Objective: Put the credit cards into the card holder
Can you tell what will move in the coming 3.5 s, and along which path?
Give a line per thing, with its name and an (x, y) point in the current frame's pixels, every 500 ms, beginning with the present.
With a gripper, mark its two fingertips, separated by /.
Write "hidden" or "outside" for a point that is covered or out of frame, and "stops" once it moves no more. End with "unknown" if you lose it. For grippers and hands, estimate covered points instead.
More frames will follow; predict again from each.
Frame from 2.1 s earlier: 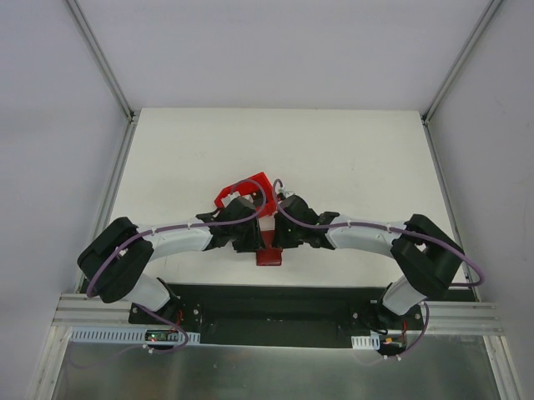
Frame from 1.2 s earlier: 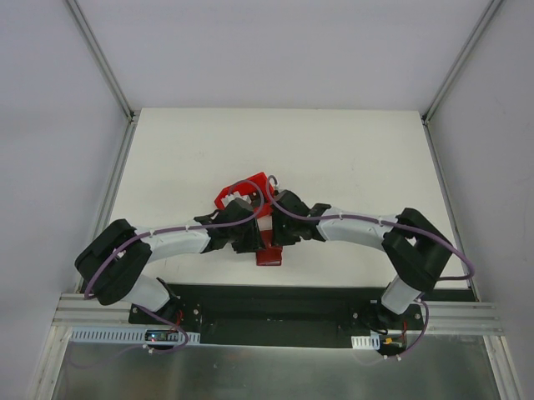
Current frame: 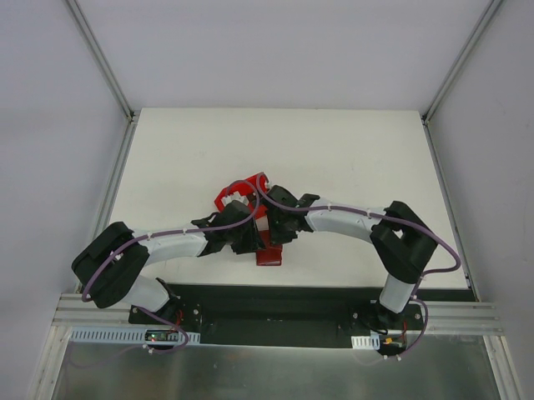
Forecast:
robot's left gripper: (258, 249)/(265, 247) (258, 249)/(265, 247) (258, 249)/(265, 248) (258, 249)/(265, 248) (249, 246)/(258, 244) (223, 234)/(246, 230) (179, 231)/(203, 217) (179, 232)/(204, 217)
robot's right gripper: (273, 245)/(274, 244) (272, 245)/(274, 244) (270, 245)/(274, 244) (271, 244)/(273, 244) (273, 238)/(279, 237) (285, 225)/(303, 223) (338, 211)/(365, 216) (384, 218)/(412, 230)

